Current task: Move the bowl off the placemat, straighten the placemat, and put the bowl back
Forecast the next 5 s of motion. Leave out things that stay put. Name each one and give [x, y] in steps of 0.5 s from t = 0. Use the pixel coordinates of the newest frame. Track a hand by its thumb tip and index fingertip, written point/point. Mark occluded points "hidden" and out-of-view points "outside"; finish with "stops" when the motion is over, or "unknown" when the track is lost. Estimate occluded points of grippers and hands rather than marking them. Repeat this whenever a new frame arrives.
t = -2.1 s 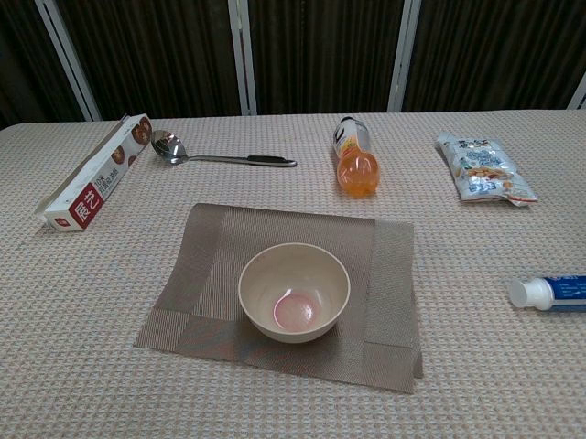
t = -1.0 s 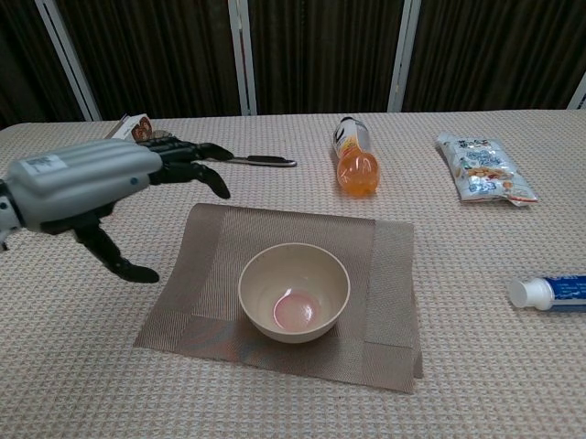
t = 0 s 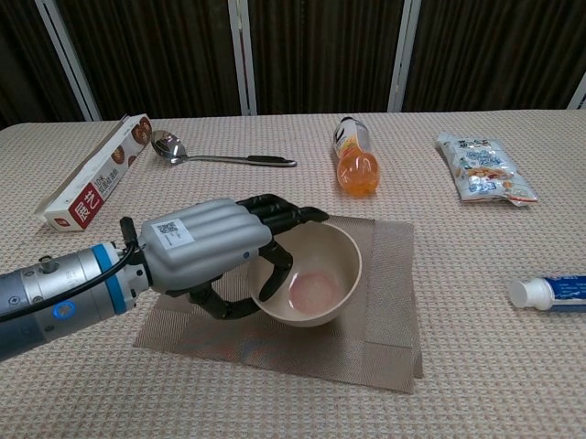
beige bowl: [305, 273] [232, 195] [151, 164] [131, 187] [128, 192] stops
left robot hand: [259, 304]/[263, 298] [193, 227]/[198, 221] [123, 191]/[125, 184] [103, 210]/[115, 193] [117, 211]/[160, 154] [135, 294]/[193, 232] [136, 337]/[191, 281] [134, 350]/[188, 296] [141, 345]/[186, 301] [150, 330]/[184, 305] [161, 315]/[176, 308]

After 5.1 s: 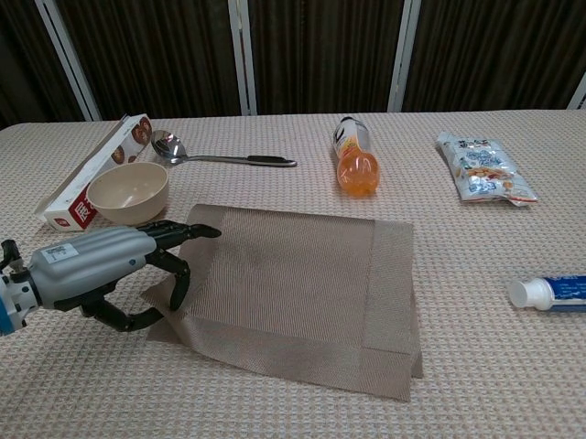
brown woven placemat: [294, 295] [290, 281] [295, 253] [297, 237] [300, 251] [303, 256] stops
left robot hand: [163, 312]/[174, 308] [215, 204]/[222, 190] [231, 145]/[235, 129] [232, 115]/[230, 96] [211, 102]/[198, 44] outside outside outside outside outside outside
right robot hand: outside outside outside outside outside outside outside [550, 354]/[429, 231] [480, 385]/[365, 282] [444, 378]/[343, 282] [414, 376]/[318, 285]

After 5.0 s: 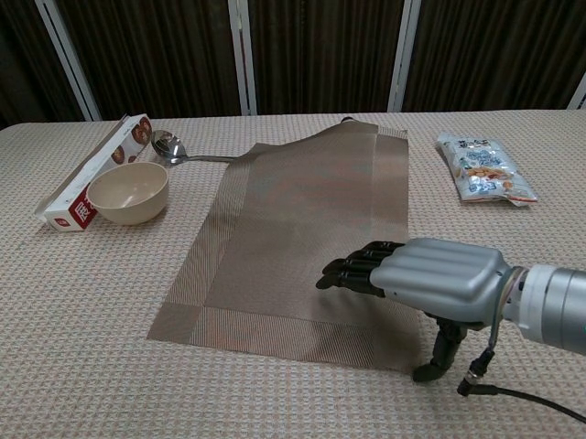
brown woven placemat: [303, 255] [301, 252] [299, 246] [320, 269] [375, 300] [453, 266] [440, 229] [425, 231] [411, 233] stops
orange soda bottle: [355, 158] [355, 158] [355, 158] [355, 158] [355, 158] [355, 158] [345, 158] stops
left robot hand: outside outside outside outside outside outside outside outside [45, 206]/[91, 100] [174, 239]/[222, 166] [218, 267]/[255, 221]
right robot hand: [414, 376]/[318, 285] [398, 358]/[311, 264] [383, 316]/[346, 292] [418, 314]/[402, 306] [493, 329]/[483, 333] outside [572, 146]/[561, 139] outside outside outside outside

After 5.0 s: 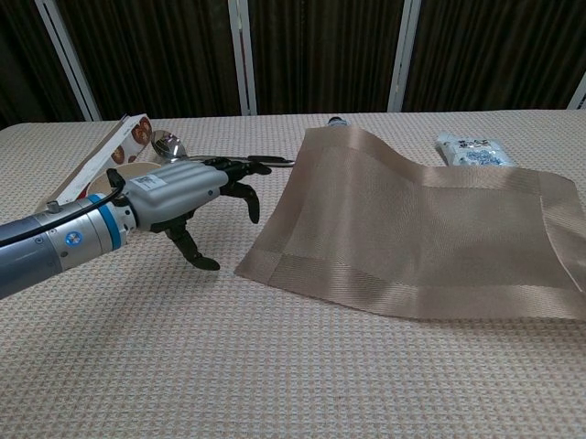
brown woven placemat: [411, 233] [411, 233] [413, 232] [414, 232] [414, 232] [415, 232] [415, 233] [417, 235] [419, 248] [392, 288] [367, 309]
left robot hand: [218, 267]/[255, 221] [228, 275]/[264, 231] [239, 273]/[272, 237] [245, 264]/[277, 231] [253, 261]/[280, 235] [262, 259]/[283, 241] [264, 259]/[272, 254] [270, 266]/[273, 262] [277, 288]/[279, 284] [194, 308]/[199, 303] [141, 326]/[147, 322]

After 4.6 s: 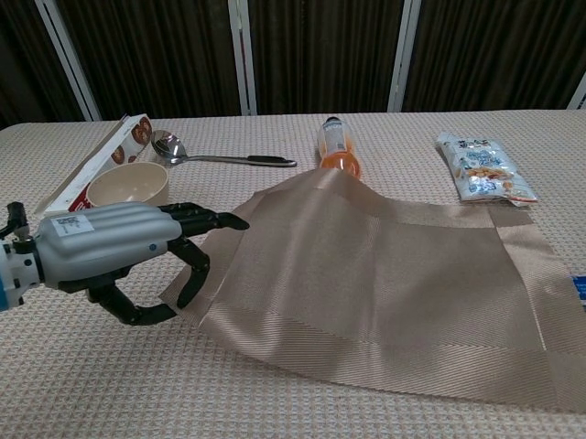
beige bowl: [128, 193] [128, 193] [128, 193] [128, 193] [128, 193] [128, 193] [128, 193] [128, 193] [128, 193] [135, 188] [139, 187]
brown woven placemat: [385, 296] [363, 313] [336, 329] [311, 343] [293, 349] stops
left robot hand: [175, 311]/[180, 305] [133, 330]/[138, 326] [103, 366]/[110, 359] [73, 395]/[82, 388] [51, 417]/[60, 411] [44, 426]/[55, 419] [23, 436]/[121, 337] [23, 281]/[102, 164] [79, 214]/[116, 162] [104, 207]/[122, 188] [111, 204]/[117, 196]

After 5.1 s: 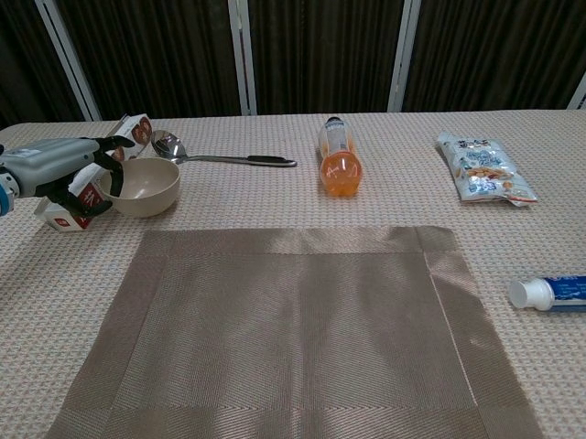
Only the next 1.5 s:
beige bowl: [139, 187] [197, 159] [291, 245] [301, 294]
left robot hand: [111, 203]/[114, 196] [161, 181]/[164, 173] [239, 262]/[245, 256] [248, 307]/[255, 302]

